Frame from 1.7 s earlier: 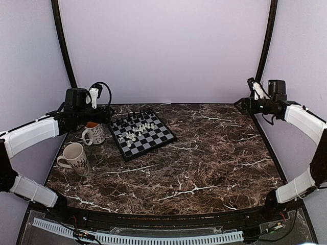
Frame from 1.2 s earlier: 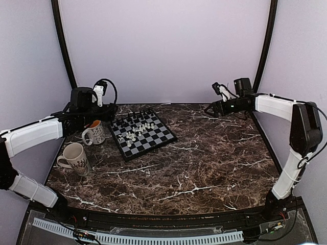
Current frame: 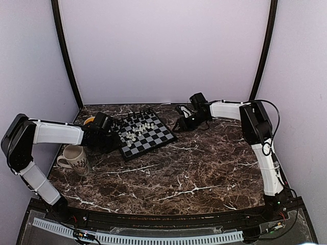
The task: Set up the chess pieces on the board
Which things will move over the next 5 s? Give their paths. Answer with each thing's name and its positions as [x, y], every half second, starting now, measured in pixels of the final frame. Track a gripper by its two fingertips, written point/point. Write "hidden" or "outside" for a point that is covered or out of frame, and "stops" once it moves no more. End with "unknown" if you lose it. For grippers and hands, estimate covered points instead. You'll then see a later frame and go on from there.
black and grey chessboard: [142, 134] [142, 134] [142, 134] [142, 134] [145, 134] [150, 135] [154, 136] stops
small white pawn: [121, 139] [121, 139] [121, 139] [121, 139] [124, 138] hidden hidden hidden [132, 138] stops
white chess piece: [129, 143] [129, 143] [129, 143] [129, 143] [131, 143] hidden hidden hidden [137, 144] stops
robot's left gripper: [116, 148]/[123, 144] [115, 150]/[121, 147] [116, 150]/[122, 148] [119, 148]/[122, 147] [121, 147]/[122, 146] [125, 146]/[126, 145] [150, 159]/[150, 159] [146, 164]/[146, 164] [121, 143]/[130, 141] [120, 143]/[125, 141] [123, 144]/[128, 142]
robot's right gripper: [174, 131]/[180, 131] [173, 132]/[179, 132] [172, 132]/[177, 132] [171, 134]/[174, 134] [175, 137]/[177, 136] [183, 145]/[184, 144] [183, 166]/[183, 166] [189, 168]/[190, 168] [192, 124]/[198, 123] [185, 128]/[190, 129] [179, 132]/[184, 132]

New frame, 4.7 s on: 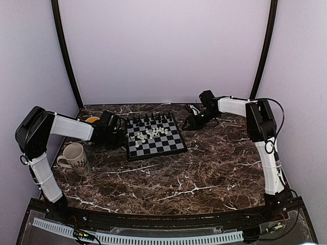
black and grey chessboard: [154, 137] [154, 137] [155, 137] [157, 139] [161, 145] [164, 156] [167, 165] [168, 168] stops
small white pawn: [132, 138] [132, 138] [133, 138] [133, 138] [137, 142] [141, 148] [144, 158] [141, 164] [139, 165] [137, 164] [136, 164]
white chess piece: [137, 144] [137, 144] [138, 145] [139, 146] [142, 152] [143, 161] [146, 172] [146, 177] stops
robot's left gripper: [121, 144]/[127, 141] [124, 144]/[128, 142] [127, 143]/[128, 143] [128, 144]/[130, 144] [132, 151]/[133, 151] [134, 157]/[136, 157] [136, 167]/[137, 167] [135, 173]/[137, 173] [120, 153]/[138, 156] [108, 140]/[129, 143] [108, 139]/[127, 140]
robot's right gripper: [182, 129]/[188, 130] [178, 133]/[182, 134] [181, 138]/[183, 138] [184, 142]/[186, 142] [189, 150]/[191, 149] [194, 168]/[195, 167] [199, 178]/[201, 177] [202, 173]/[204, 171] [214, 145]/[216, 141] [213, 140]/[220, 126] [182, 139]/[184, 124]

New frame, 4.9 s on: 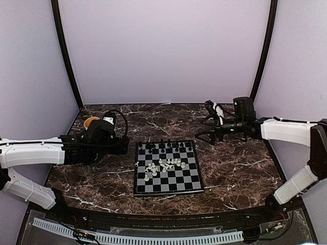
robot's left gripper: [109, 138]/[128, 140] [105, 138]/[124, 139] [107, 143]/[124, 144] [106, 146]/[124, 147] [108, 147]/[125, 148] [109, 150]/[126, 150] [109, 150]/[127, 150] [115, 146]/[131, 149] [130, 135]/[150, 141] [125, 137]/[145, 143] [122, 137]/[142, 145]
robot's right gripper: [195, 136]/[200, 123] [165, 137]/[167, 124] [164, 142]/[166, 131] [160, 135]/[162, 126] [162, 139]/[165, 132] [163, 143]/[165, 136] [164, 144]/[166, 137] [167, 115]/[170, 107] [197, 124]/[207, 110] [212, 133]/[220, 118] [220, 133]/[231, 118]

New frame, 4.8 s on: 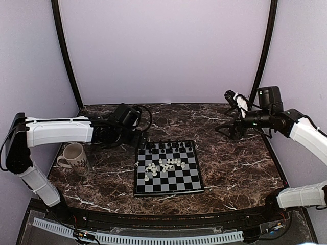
small white pawn: [136, 164] [136, 164] [136, 164] [136, 165] [136, 165] [128, 167] [121, 168] hidden [130, 162] [130, 166] [125, 168]
robot's left gripper: [126, 133]/[146, 139] [118, 135]/[138, 143] [122, 138]/[137, 144] [129, 155]/[138, 158] [132, 162]/[138, 164] [132, 164]/[139, 166] [119, 161]/[129, 163] [113, 157]/[125, 159] [121, 155]/[130, 156] [120, 161]/[129, 161] [123, 166]/[131, 166]
robot's right gripper: [216, 129]/[225, 114] [223, 137]/[236, 123] [223, 139]/[231, 127] [222, 144]/[229, 133] [222, 144]/[228, 133] [222, 145]/[228, 134] [222, 146]/[228, 135] [220, 149]/[226, 138] [220, 149]/[226, 138] [220, 151]/[225, 139] [218, 153]/[223, 142]

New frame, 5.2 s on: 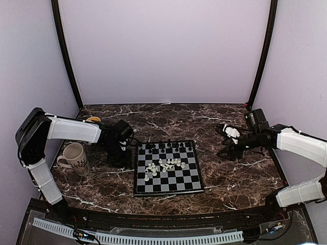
small white pawn: [123, 169] hidden hidden [128, 157] [140, 155] [153, 154] [158, 156] [158, 156] [168, 150] [180, 160] [193, 175]
robot's left gripper: [122, 167]/[130, 167] [118, 170]/[126, 170] [118, 171]/[123, 171] [118, 171]/[120, 172] [137, 156]/[140, 158] [153, 157]/[155, 159] [156, 157]/[158, 159] [156, 156]/[158, 159] [143, 143]/[159, 156] [129, 132]/[149, 141] [125, 132]/[147, 139]
robot's right gripper: [218, 155]/[222, 144] [217, 155]/[222, 144] [217, 156]/[221, 145] [214, 142]/[219, 132] [186, 122]/[189, 120] [164, 142]/[166, 140] [158, 153]/[160, 152] [157, 156]/[158, 156] [164, 151]/[164, 151] [193, 155]/[193, 154] [194, 174]/[194, 173]

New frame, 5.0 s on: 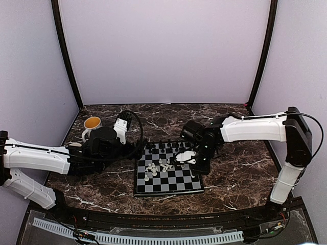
white chess piece: [147, 178] [147, 178] [147, 178] [147, 178] [147, 178] [147, 178] [147, 178] [147, 178] [147, 179] [148, 183] [148, 188]
robot's left gripper: [125, 132]/[147, 139] [125, 132]/[146, 139] [125, 132]/[146, 139] [126, 134]/[147, 141] [143, 143]/[156, 153] [136, 168]/[146, 178] [140, 170]/[148, 177] [145, 174]/[148, 177] [147, 176]/[148, 177] [148, 180]/[149, 181] [148, 186]/[149, 187]
robot's right gripper: [194, 174]/[194, 173] [195, 176]/[195, 175] [195, 179]/[195, 176] [196, 180]/[196, 174] [208, 152]/[210, 148] [214, 151]/[216, 147] [214, 151]/[216, 147] [214, 151]/[216, 148] stops

